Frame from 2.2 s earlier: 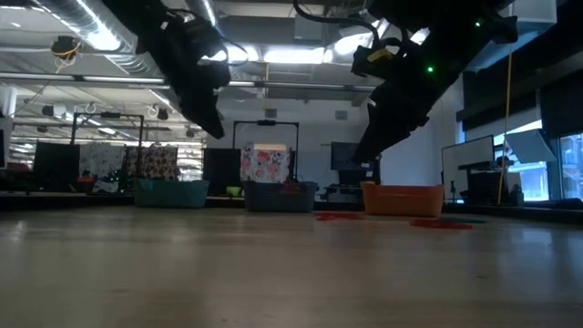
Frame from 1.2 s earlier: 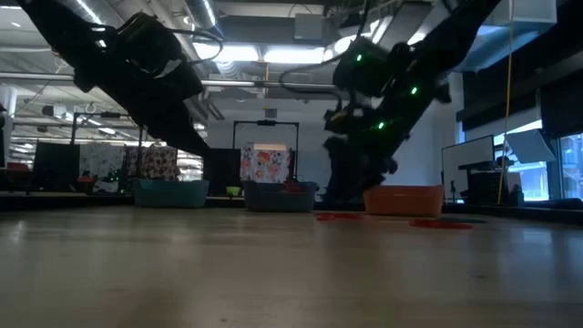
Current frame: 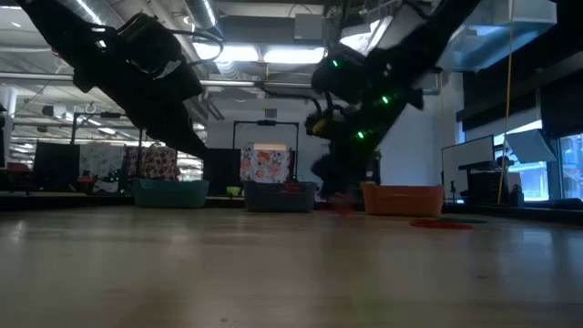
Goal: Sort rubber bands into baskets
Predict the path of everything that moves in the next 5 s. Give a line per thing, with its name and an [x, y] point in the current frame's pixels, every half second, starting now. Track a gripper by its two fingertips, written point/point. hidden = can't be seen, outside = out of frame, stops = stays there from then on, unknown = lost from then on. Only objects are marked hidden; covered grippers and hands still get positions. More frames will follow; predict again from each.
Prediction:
red rubber band: [340, 203] [294, 165] [289, 172] [289, 187] stops
red rubber band: [441, 224] [441, 224] [441, 224] [441, 224] [441, 224] [441, 224] [439, 224] [436, 224] [348, 180] [294, 150] [291, 159]
robot's right gripper: [325, 196]/[326, 195] [281, 139]/[281, 139] [286, 161]/[289, 161] [321, 153]/[327, 152] [425, 174]/[423, 168] [472, 217]/[468, 210] [436, 230]/[434, 225] [414, 232]/[414, 231] [333, 178]/[333, 178] [290, 133]/[291, 133] [287, 143]/[287, 143]

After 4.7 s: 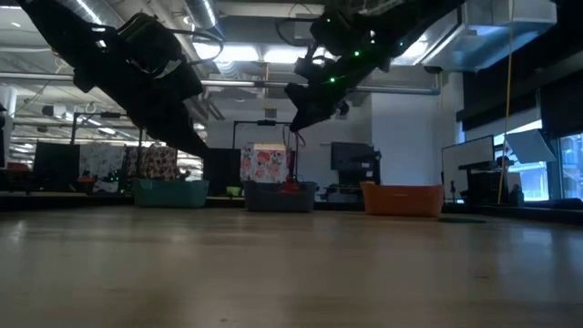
red rubber band: [292, 147] [291, 167] [288, 184] stops
green rubber band: [462, 220] [462, 220] [462, 220] [462, 220] [462, 220] [460, 220] [368, 182] [308, 154] [283, 143] [272, 138] [269, 138]
robot's left gripper: [209, 156]/[208, 155] [209, 156]/[208, 155] [208, 157]/[207, 156] [208, 157]/[207, 156] [208, 157]/[207, 156] [209, 157]/[207, 155] [215, 147]/[213, 145] [244, 110]/[241, 107] [271, 125]/[270, 121] [283, 127]/[283, 123] [286, 114]/[286, 113]
robot's right gripper: [292, 130]/[292, 130] [286, 150]/[291, 149] [333, 138]/[339, 137] [436, 176]/[436, 170] [458, 226]/[462, 221] [450, 225]/[450, 225] [371, 183]/[371, 183] [304, 125]/[304, 125] [289, 111]/[289, 111] [276, 102]/[276, 102] [268, 90]/[268, 91]

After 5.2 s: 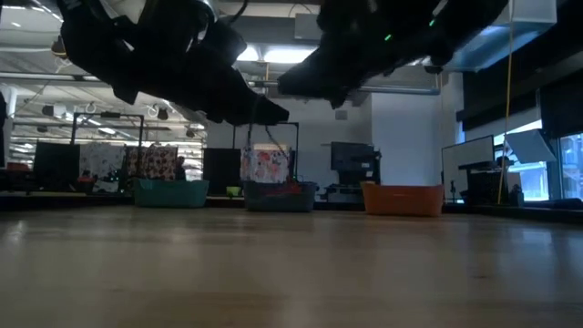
green rubber band: [268, 139] [211, 137] [184, 155] [176, 168] [167, 175] hidden hidden hidden hidden hidden hidden
robot's left gripper: [284, 115]/[284, 115] [224, 112]/[225, 112] [180, 132]/[180, 132] [159, 166]/[165, 170] [161, 152]/[168, 156] [160, 159]/[166, 162] [192, 137]/[190, 134] [174, 117]/[171, 112] [163, 110]/[158, 106] stops
robot's right gripper: [279, 82]/[279, 89] [327, 107]/[327, 114] [326, 131]/[328, 134] [326, 132]/[329, 135] [326, 132]/[328, 134] [326, 132]/[328, 134] [325, 131]/[327, 133] [327, 129]/[327, 130] [377, 109]/[377, 110] [433, 88]/[432, 90] [456, 87]/[455, 89]

